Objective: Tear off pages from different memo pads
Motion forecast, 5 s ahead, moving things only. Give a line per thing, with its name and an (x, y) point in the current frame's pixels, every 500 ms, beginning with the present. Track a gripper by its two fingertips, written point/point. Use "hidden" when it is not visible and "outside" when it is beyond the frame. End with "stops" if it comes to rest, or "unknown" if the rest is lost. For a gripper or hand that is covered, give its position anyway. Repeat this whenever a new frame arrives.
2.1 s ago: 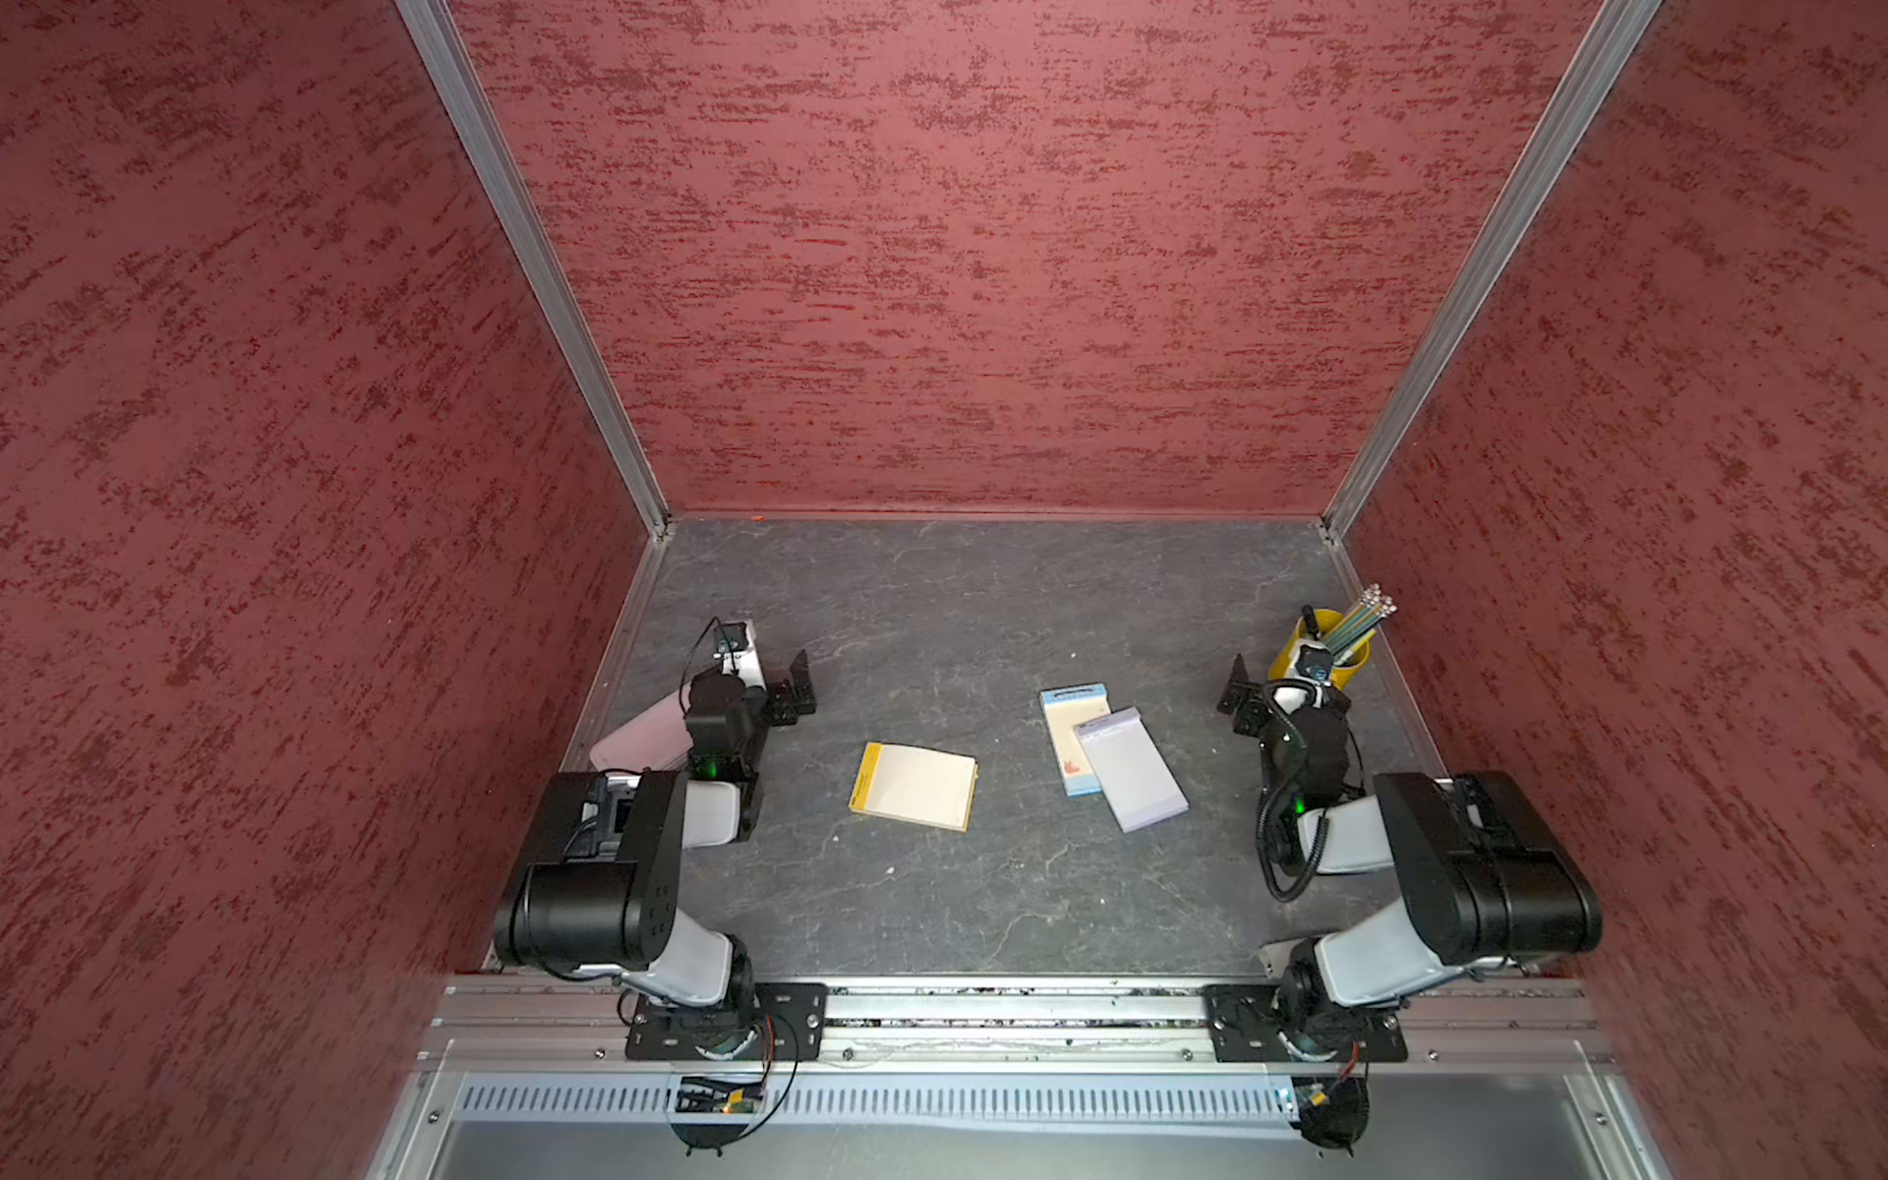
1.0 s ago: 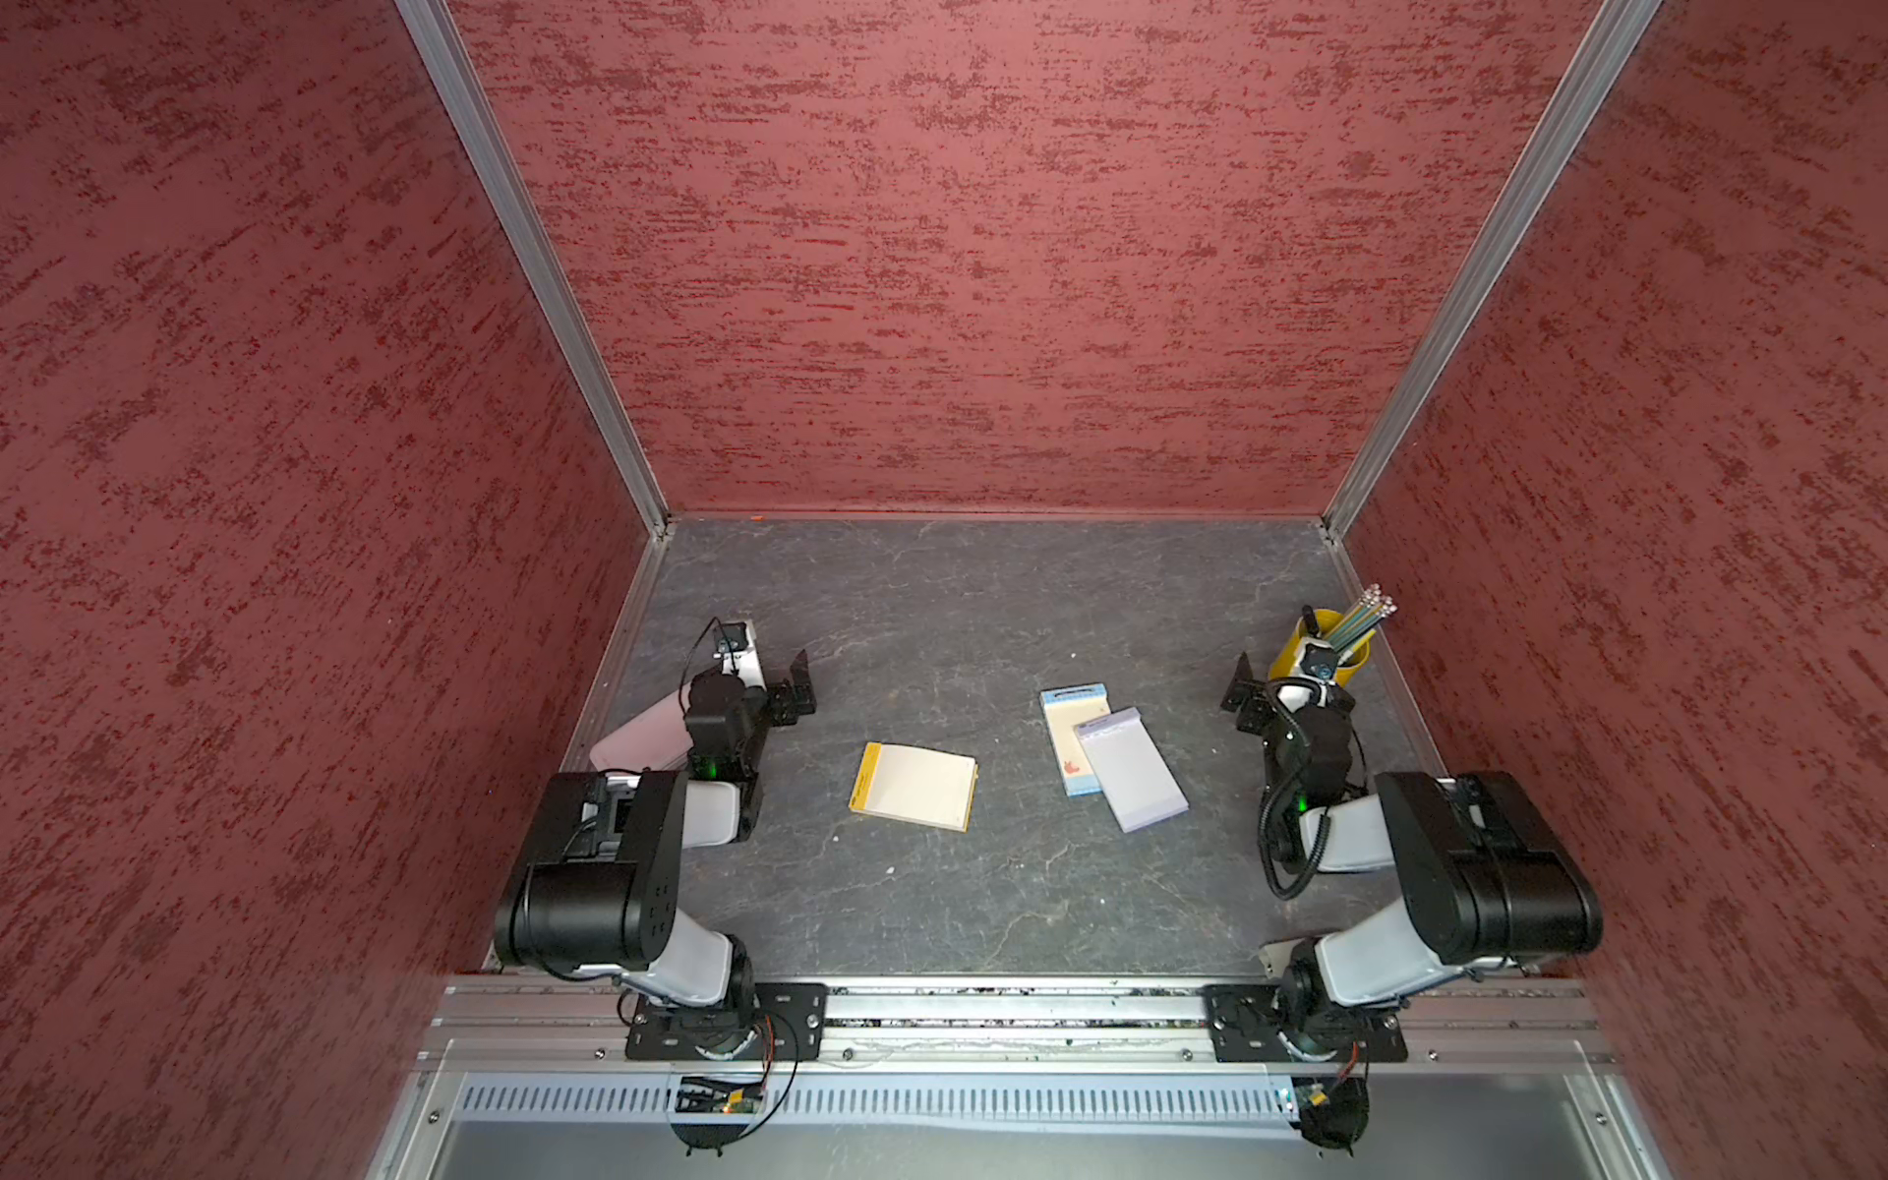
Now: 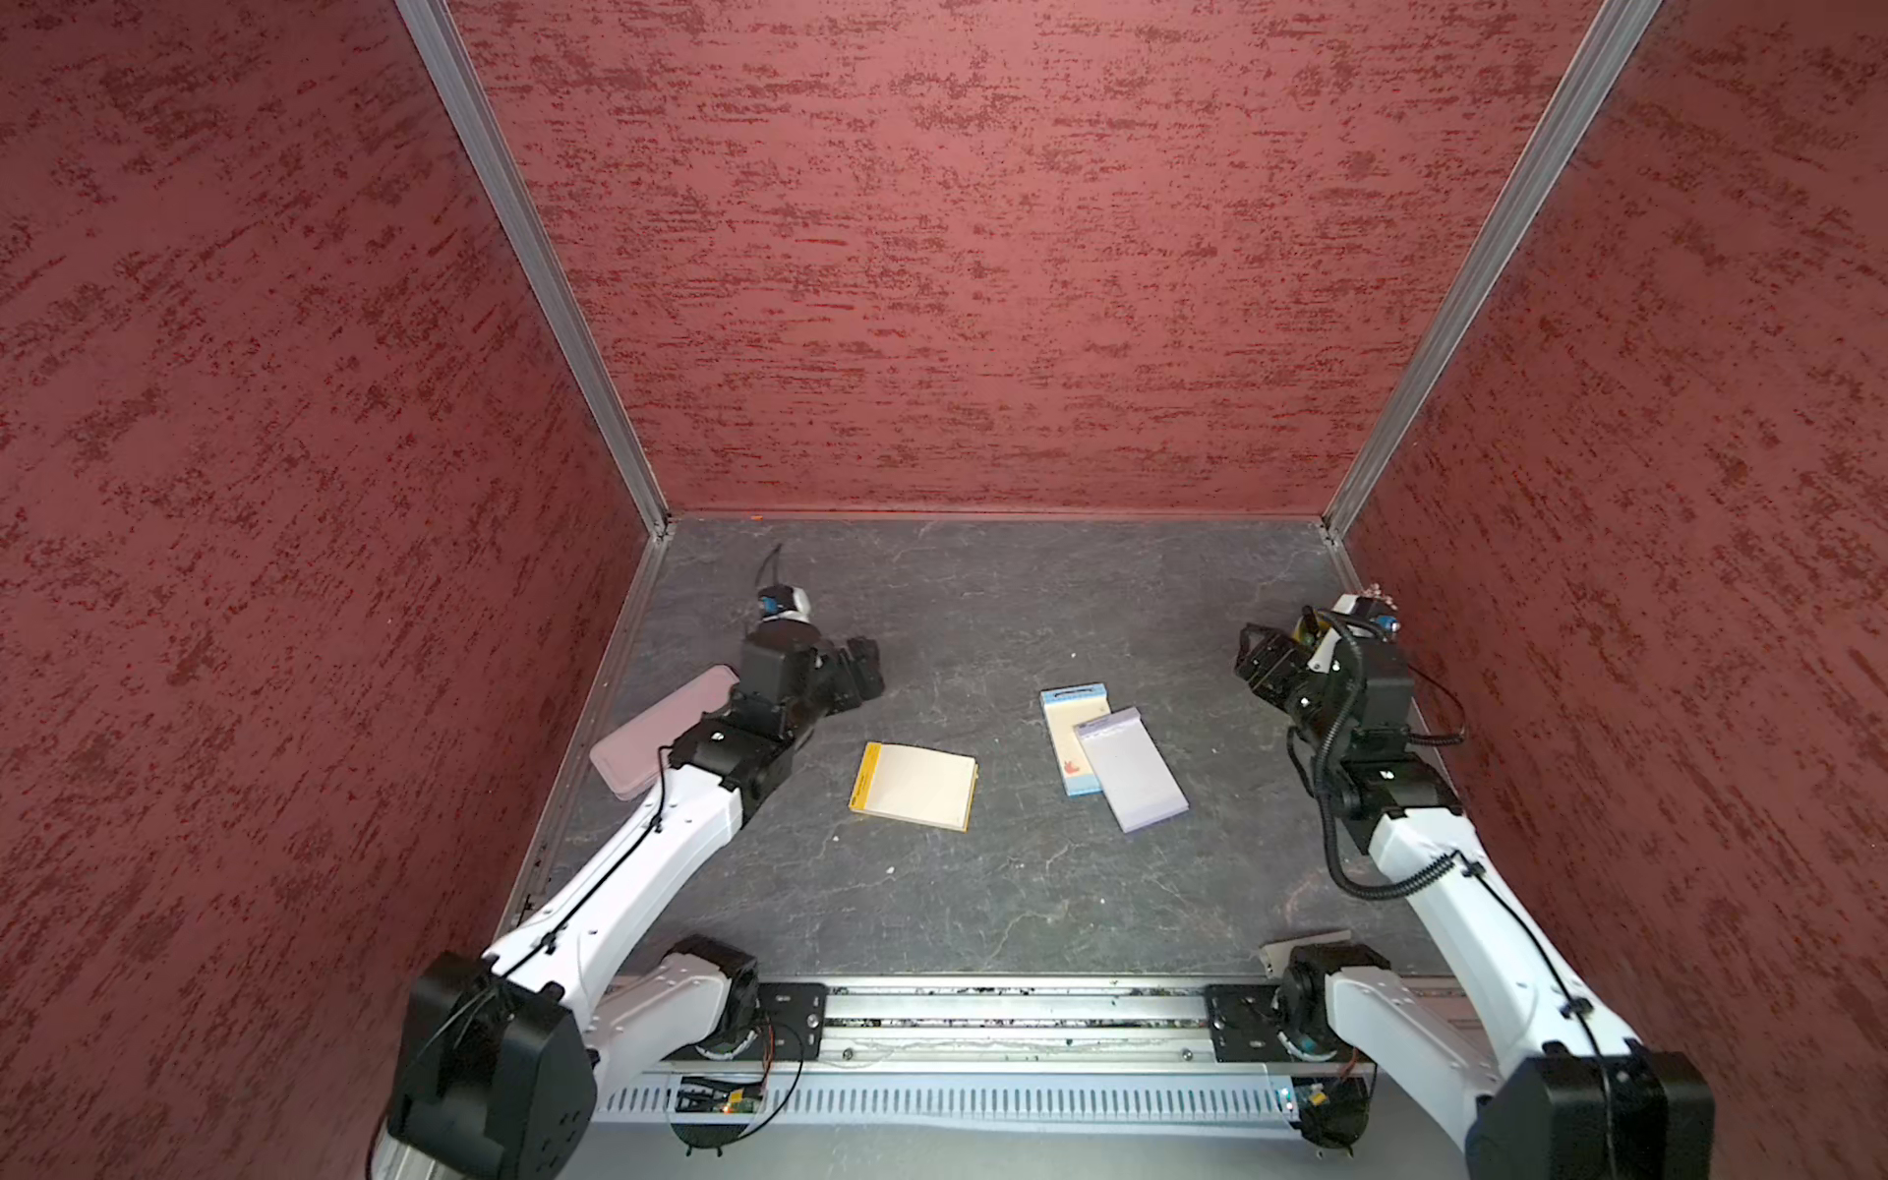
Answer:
lavender memo pad: (1130, 767) (1130, 767) (1127, 767) (1103, 776) (1027, 756) (988, 743) (982, 740) (989, 740) (1033, 711) (1048, 690) (1031, 710)
blue-edged memo pad: (1077, 737) (1077, 737) (1077, 737) (1077, 737) (1030, 715) (992, 706) (985, 705) (983, 700) (975, 696) (953, 695) (921, 693)
robot's left gripper: (807, 665)/(871, 646) (966, 754)/(1030, 750) (979, 757)/(1035, 745) (1011, 772)/(1066, 763) (980, 756)/(1032, 742) (935, 728)/(987, 711) (948, 732)/(998, 718) (962, 763)/(990, 753) (942, 731)/(971, 718) (934, 737)/(980, 722) (922, 718)/(963, 703)
robot's right gripper: (1246, 628)/(1291, 655) (1166, 717)/(1206, 742) (1121, 733)/(1149, 752) (1111, 754)/(1128, 769) (1054, 757)/(1062, 764) (1041, 742)/(1043, 745) (1024, 753)/(1039, 769) (990, 770)/(995, 775) (1045, 743)/(1046, 744) (1032, 709)/(1034, 710) (1059, 749)/(1060, 750)

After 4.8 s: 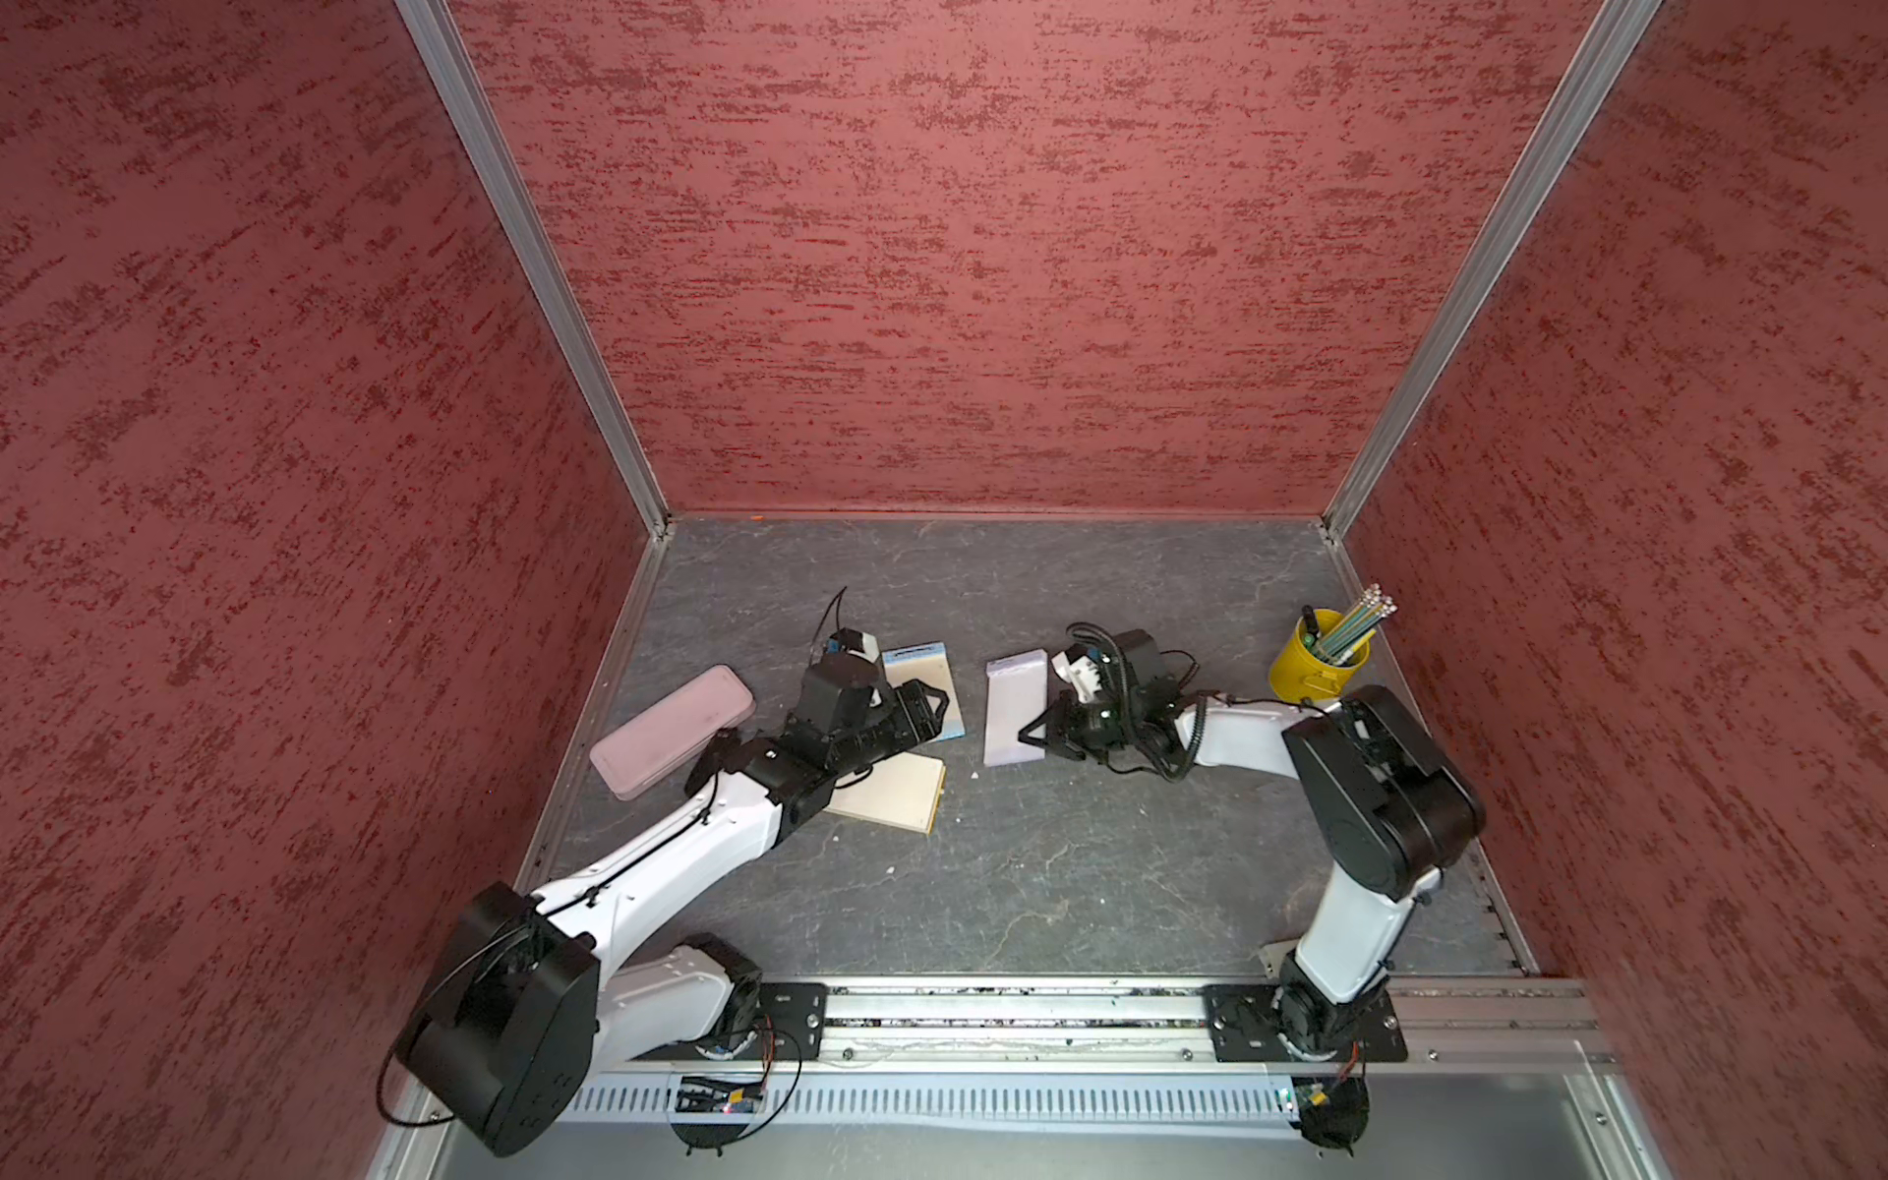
lavender memo pad: (1015, 708) (1056, 714) (1032, 716) (1019, 725) (1011, 727) (997, 743) stops
robot's left gripper: (906, 718)/(948, 700) (970, 734)/(1007, 718) (998, 701)/(1021, 686) (1002, 676)/(1008, 672) (993, 673)/(997, 670) (983, 699)/(987, 695) stops
robot's right gripper: (1021, 734)/(1023, 735) (1062, 747)/(1063, 748) (1037, 755)/(1038, 756) (1028, 764)/(1029, 765) (1027, 741)/(1038, 748) (1023, 759)/(1060, 746) (983, 796)/(1028, 760) (977, 813)/(1023, 771) (988, 797)/(1017, 775) (1007, 773)/(1034, 761) (973, 776)/(1026, 762)

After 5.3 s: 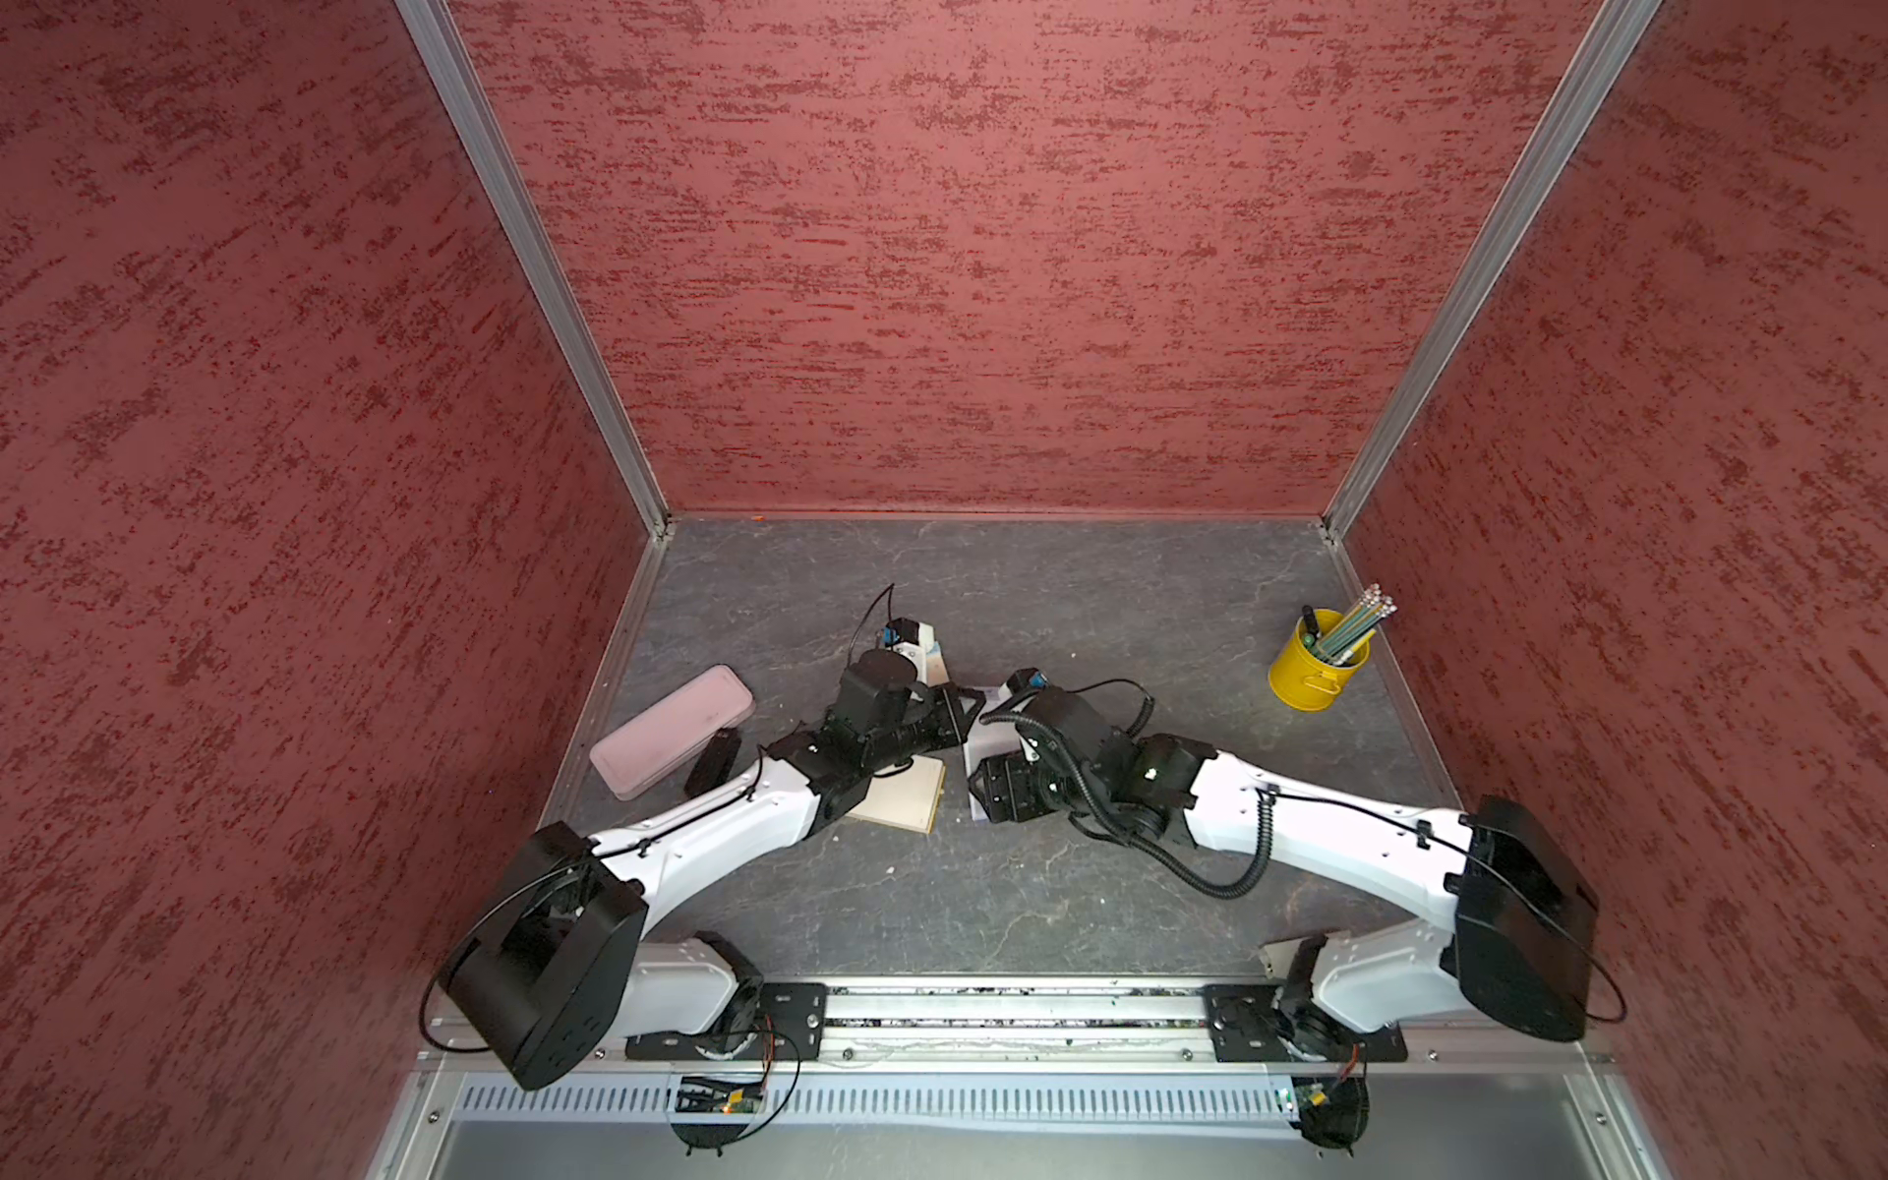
robot's right gripper: (970, 786)/(1021, 772) (981, 791)/(1031, 775) (970, 802)/(1006, 787) (975, 795)/(1007, 782) (978, 797)/(1006, 785) (992, 796)/(1001, 792) (999, 800)/(999, 800) (995, 799)/(995, 799) (990, 799)/(998, 798) (1025, 799)/(1059, 769) (1016, 817)/(1041, 780)

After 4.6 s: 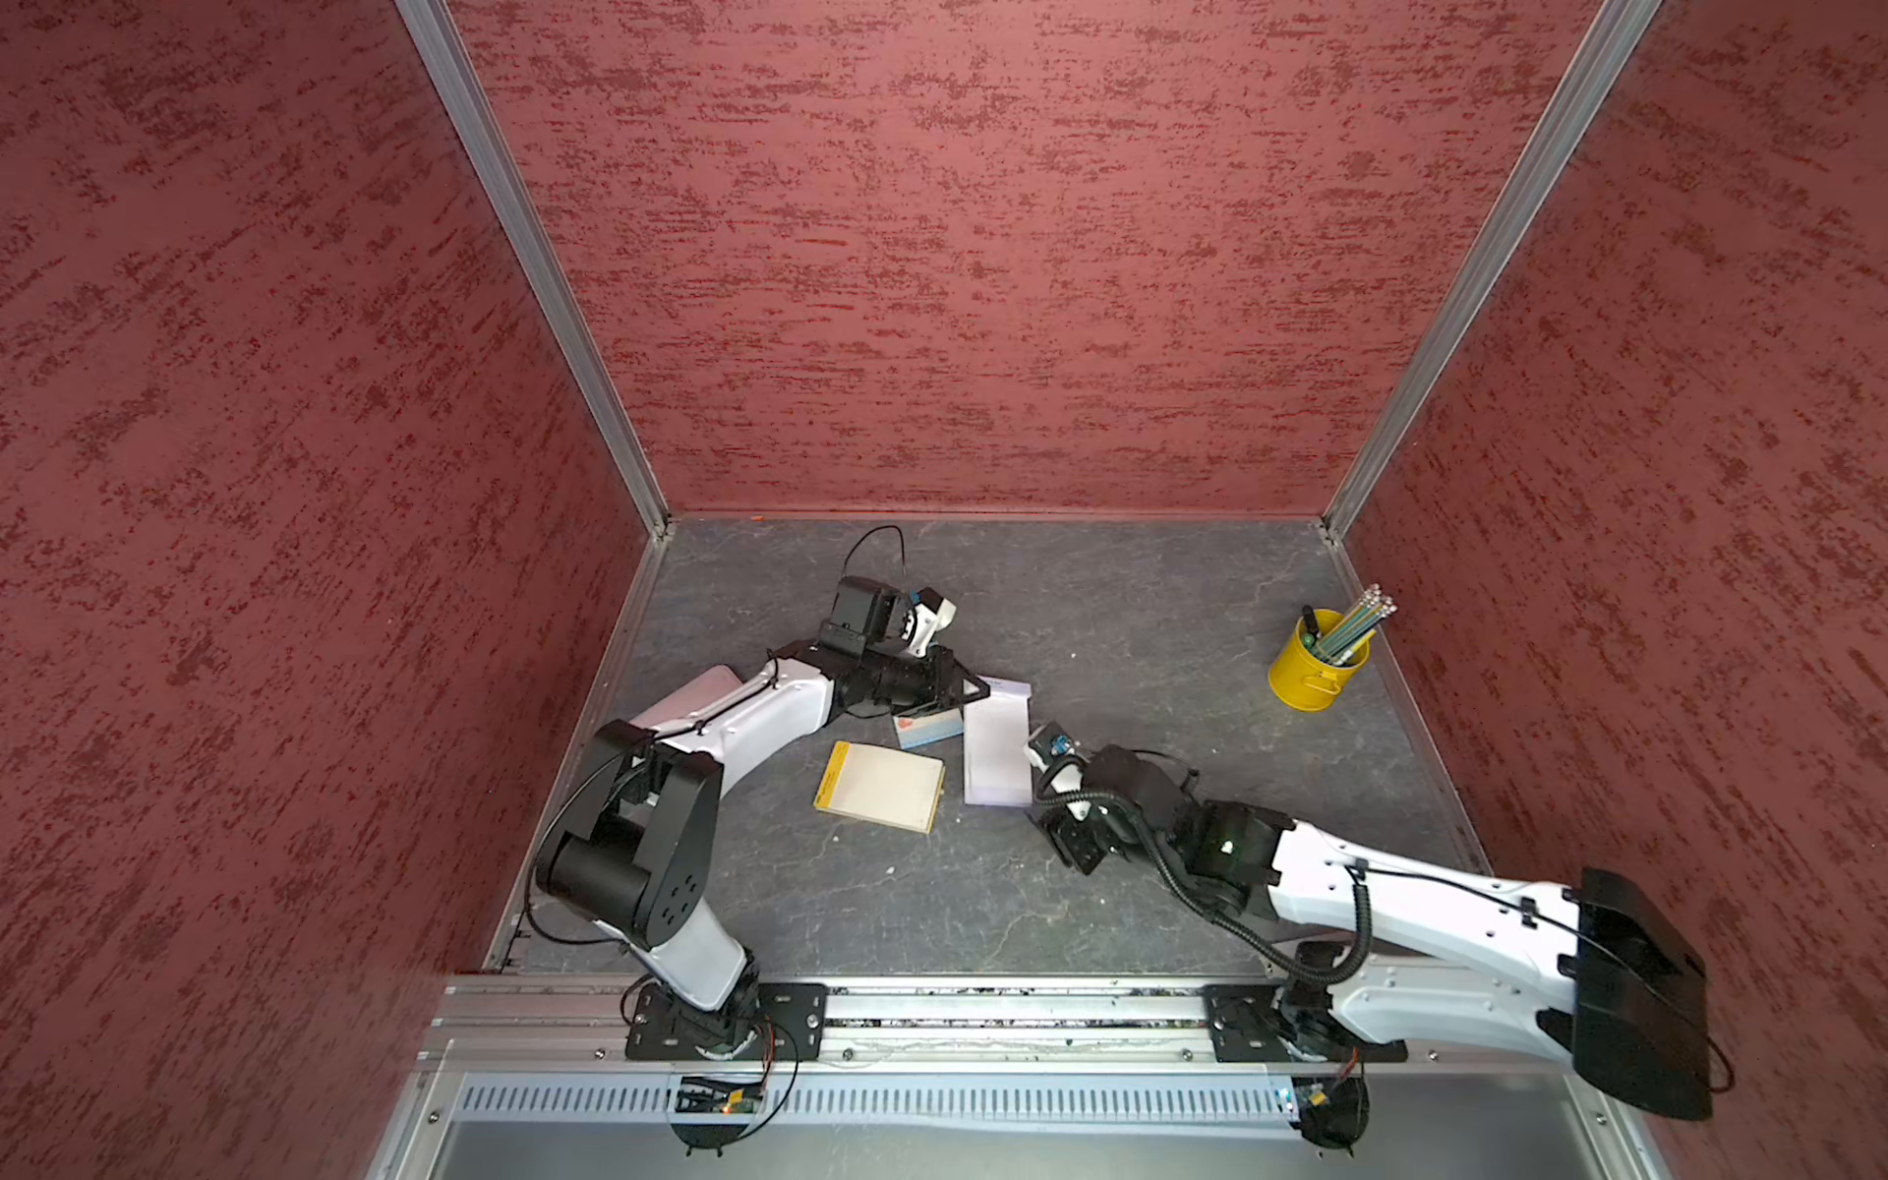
lavender memo pad: (997, 743) (1006, 749) (1012, 752) (1009, 756) (1005, 761) (1003, 764) (1005, 762) (1008, 761) (1012, 768) (1015, 782) (1017, 788)
robot's left gripper: (982, 695)/(987, 693) (999, 700)/(1004, 700) (1002, 703)/(1007, 702) (1007, 717)/(1012, 717) (990, 714)/(995, 713) (993, 717)/(999, 716) (995, 717)/(1001, 717) (1000, 713)/(1006, 713) (1006, 712)/(1012, 711) (1006, 725)/(1011, 724) (1009, 741)/(1015, 740)
robot's right gripper: (1028, 813)/(1060, 777) (1016, 816)/(1039, 781) (1020, 811)/(1029, 799) (1013, 793)/(1037, 766) (991, 819)/(1023, 775) (983, 830)/(1015, 784) (987, 829)/(1010, 795) (994, 819)/(1004, 805) (998, 813)/(1010, 797) (1007, 789)/(1014, 781) (1013, 758)/(1030, 746)

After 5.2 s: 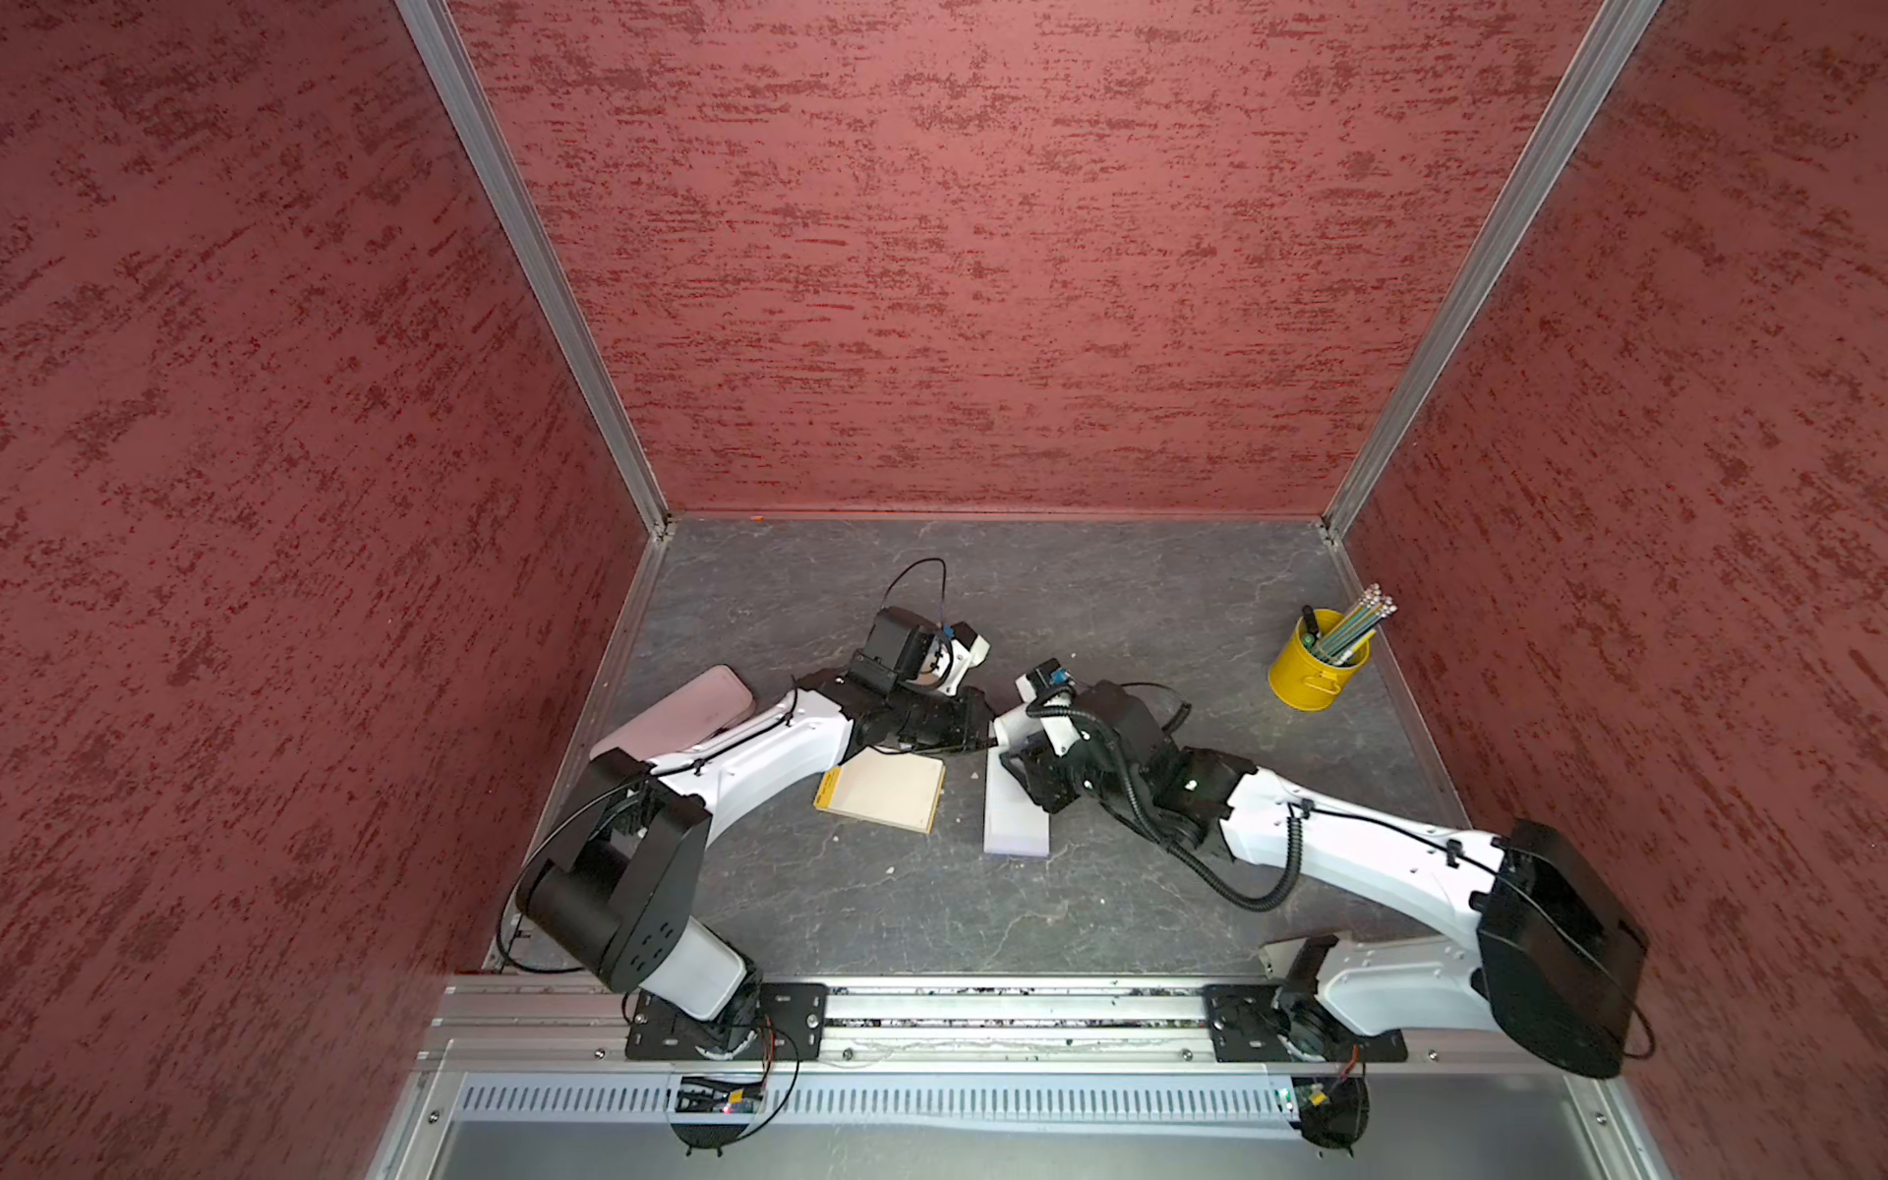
lavender memo pad: (1018, 788) (992, 777) (988, 773) (986, 771) (984, 770) (981, 769) (983, 770) (993, 778) (989, 778) (976, 772) (966, 768)
robot's left gripper: (1007, 739)/(1013, 738) (973, 729)/(978, 727) (971, 723)/(977, 721) (973, 722)/(978, 720) (970, 720)/(976, 718) (966, 718)/(971, 716) (966, 717)/(972, 716) (987, 733)/(993, 732) (986, 733)/(992, 732) (952, 719)/(957, 718) (949, 720)/(955, 718)
robot's right gripper: (1004, 757)/(1030, 742) (1047, 731)/(1080, 716) (1009, 814)/(1047, 773) (997, 828)/(1037, 777) (1005, 828)/(1044, 776) (1007, 831)/(1047, 778) (1008, 830)/(1046, 780) (1011, 793)/(1017, 786) (995, 784)/(1020, 763) (1015, 799)/(1052, 766) (993, 835)/(1032, 783)

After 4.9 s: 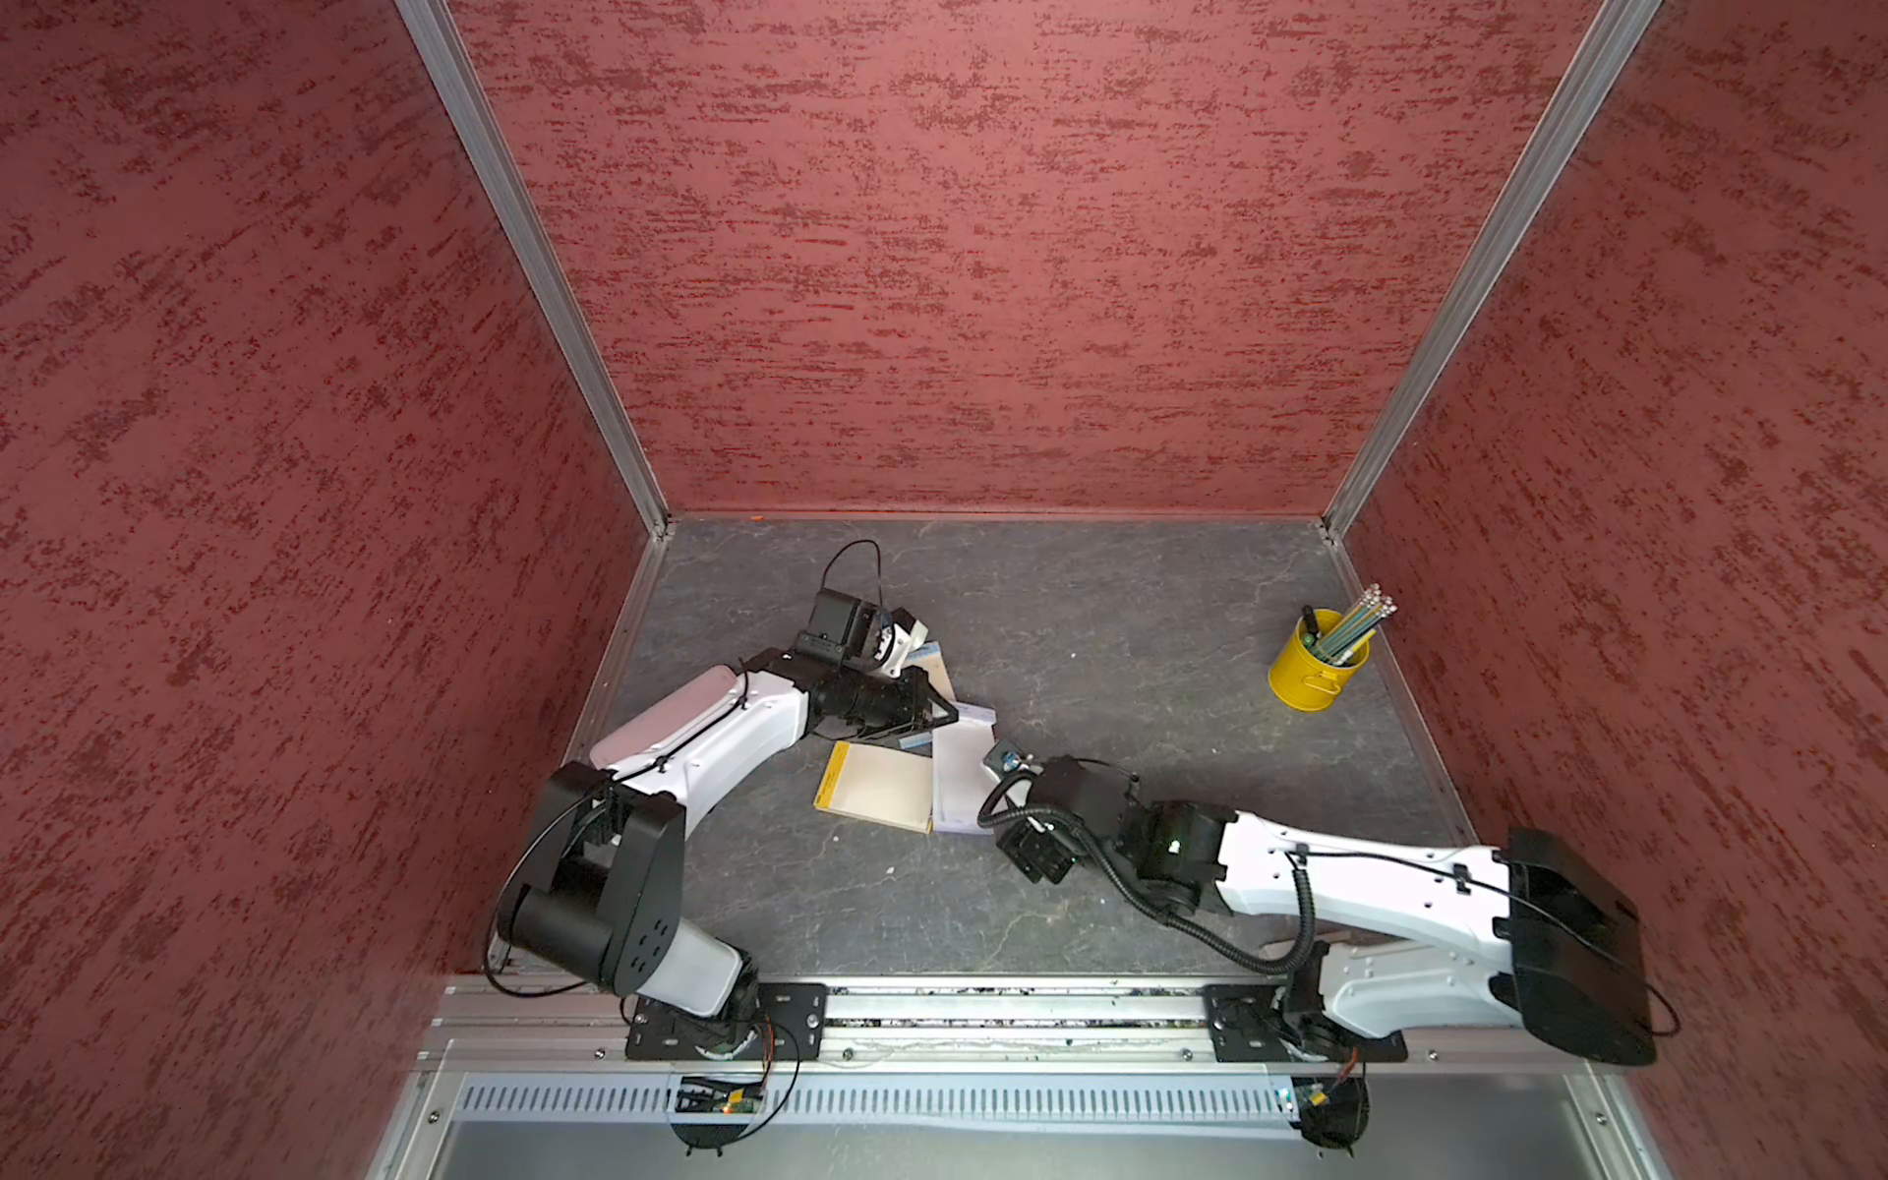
lavender memo pad: (965, 767) (974, 773) (979, 777) (981, 780) (986, 784) (990, 780) (995, 775) (985, 749) stops
robot's left gripper: (948, 719)/(954, 718) (961, 729)/(967, 727) (966, 731)/(972, 730) (967, 731)/(973, 730) (976, 731)/(982, 730) (982, 728)/(988, 727) (985, 721)/(991, 721) (969, 709)/(994, 709) (953, 722)/(993, 747) (966, 732)/(996, 755) (983, 729)/(993, 737)
robot's right gripper: (998, 831)/(1037, 780) (984, 823)/(1018, 776) (979, 806)/(1003, 775) (1001, 786)/(1001, 786) (1004, 777)/(1004, 777) (1011, 771)/(1011, 771) (1019, 764)/(1020, 764) (1035, 750)/(1035, 750) stops

